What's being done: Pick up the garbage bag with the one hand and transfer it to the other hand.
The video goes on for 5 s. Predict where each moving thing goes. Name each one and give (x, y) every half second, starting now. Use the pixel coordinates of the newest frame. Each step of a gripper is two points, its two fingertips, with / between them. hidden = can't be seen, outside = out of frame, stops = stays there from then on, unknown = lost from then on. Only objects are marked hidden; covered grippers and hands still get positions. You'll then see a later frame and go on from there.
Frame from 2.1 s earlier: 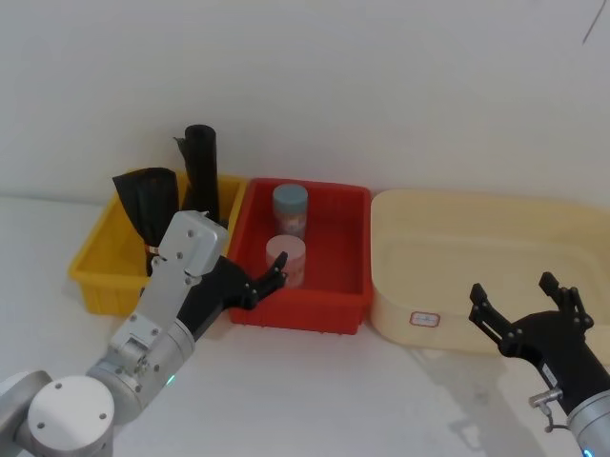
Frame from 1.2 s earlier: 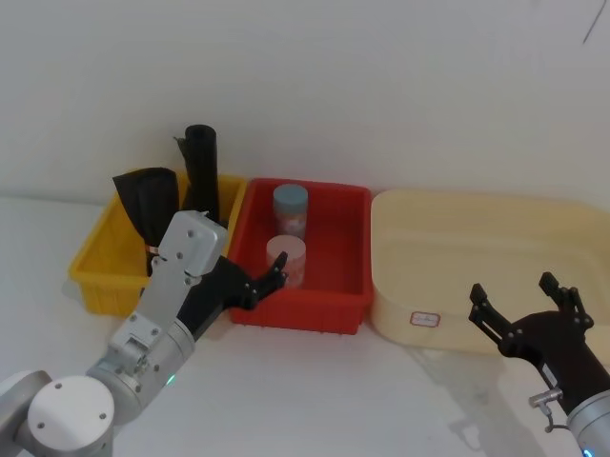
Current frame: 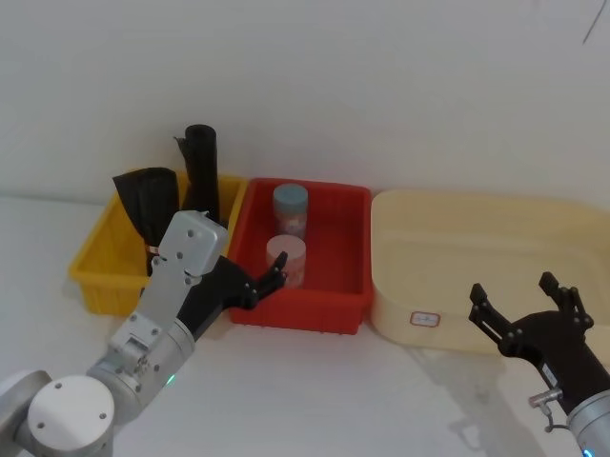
robot's left gripper: (230, 226)/(285, 260) (230, 225)/(285, 260) (226, 227)/(283, 259) (178, 226)/(238, 254) (108, 220)/(170, 244) (93, 224)/(154, 245) (105, 227)/(164, 246) (119, 223)/(176, 244) (122, 225)/(178, 246) (126, 228)/(181, 245) (137, 224)/(191, 237)

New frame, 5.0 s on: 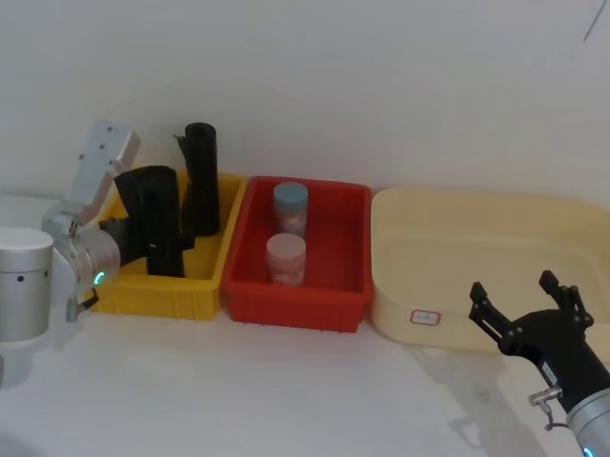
robot's left gripper: (137, 224)/(191, 237) (149, 223)/(189, 232) (158, 224)/(182, 230) stops
robot's right gripper: (475, 283)/(542, 271) (475, 283)/(542, 271) (475, 283)/(542, 271) (457, 268)/(522, 251) (401, 252)/(460, 227) (347, 233)/(402, 205) (324, 234)/(376, 207) (302, 238)/(353, 213) (278, 241)/(328, 216) (265, 247)/(314, 223) (254, 253)/(302, 229)

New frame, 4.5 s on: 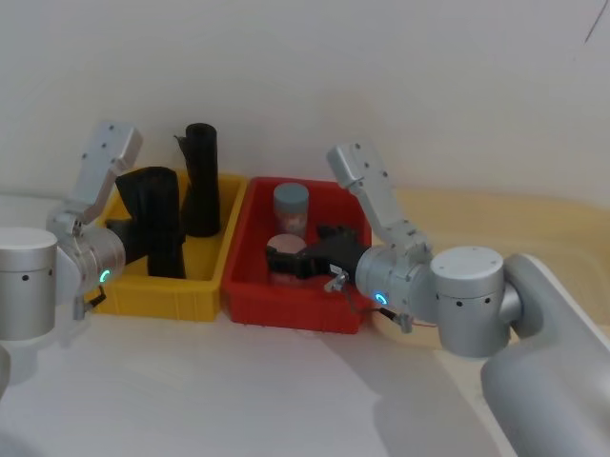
black garbage bag roll: (157, 221) (157, 221) (157, 221) (157, 221) (157, 221) (157, 221) (157, 221) (157, 221) (157, 221) (158, 218) (161, 202)
pink-lidded toothpick jar: (286, 261) (285, 260) (284, 260) (283, 259) (288, 252) (313, 221) (380, 191) (456, 185) (501, 210) (498, 258) (501, 253)
robot's left gripper: (159, 224)/(181, 229) (159, 224)/(181, 229) (159, 224)/(181, 229) (159, 224)/(181, 229) (159, 224)/(181, 229) (159, 224)/(181, 229) (159, 224)/(181, 229) (159, 224)/(181, 229) (159, 224)/(181, 229) (159, 224)/(181, 229) (162, 200)/(184, 206)
robot's right gripper: (265, 247)/(314, 223) (254, 253)/(302, 229) (253, 253)/(297, 231) (259, 250)/(290, 234) (263, 239)/(295, 224) (290, 203)/(325, 186) (352, 173)/(393, 155) (439, 163)/(484, 148) (480, 183)/(524, 171) (471, 199)/(534, 186) (471, 203)/(533, 191)

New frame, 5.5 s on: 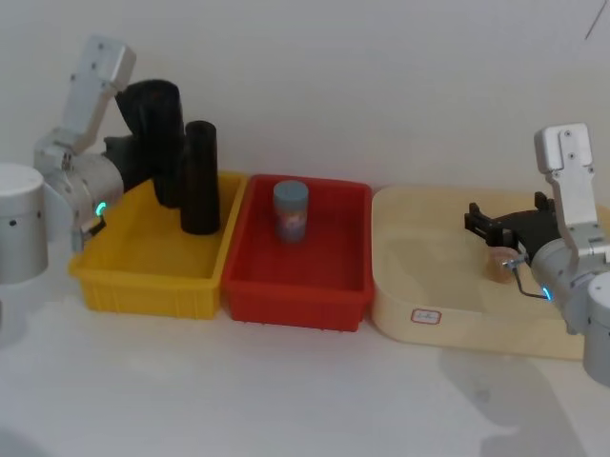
black garbage bag roll: (161, 141) (208, 134) (260, 132) (313, 130) (334, 136) (337, 141) (340, 147) (337, 153) (333, 160) stops
robot's left gripper: (164, 140)/(187, 147) (197, 122)/(218, 129) (258, 124)/(276, 132) (322, 128)/(338, 138) (352, 137)/(365, 150) (350, 143)/(362, 158) (349, 148)/(361, 162) (341, 159)/(355, 171) (337, 163)/(351, 174) stops
robot's right gripper: (471, 205)/(533, 193) (466, 191)/(528, 173) (438, 149)/(500, 125) (432, 149)/(493, 125) (436, 152)/(496, 135) (447, 126)/(504, 115) (425, 116)/(482, 101) (391, 120)/(449, 96) (371, 111)/(425, 95) (359, 102)/(409, 100) (343, 105)/(393, 104)

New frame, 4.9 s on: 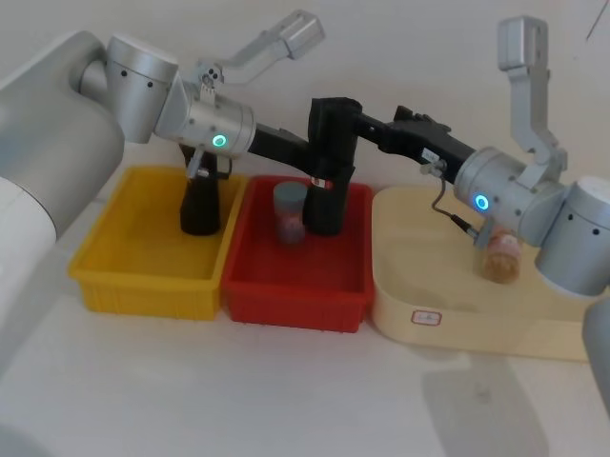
robot's right gripper: (346, 104)/(396, 103) (335, 108)/(386, 103) (324, 109)/(374, 103) (311, 110)/(360, 103) (304, 113)/(351, 105) (296, 112)/(343, 101) (293, 111)/(338, 98) (300, 107)/(328, 99) (300, 107)/(328, 99) (300, 107)/(328, 99) (304, 105)/(333, 97)

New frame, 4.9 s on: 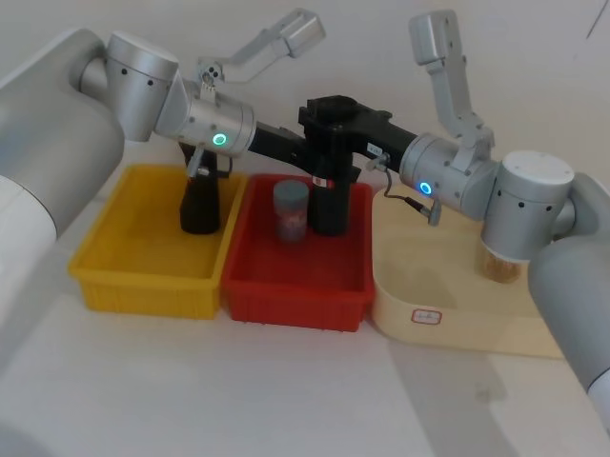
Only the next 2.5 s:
black garbage bag roll: (331, 165) (356, 153) (406, 147) (441, 218) (477, 230) (487, 244)
pink-lidded toothpick jar: (501, 253) (501, 253) (501, 253) (501, 253) (513, 256) (535, 275)
robot's right gripper: (301, 107)/(329, 99) (331, 94)/(362, 86) (379, 89)/(412, 80) (421, 98)/(466, 86) (433, 104)/(495, 86) (439, 105)/(501, 87)

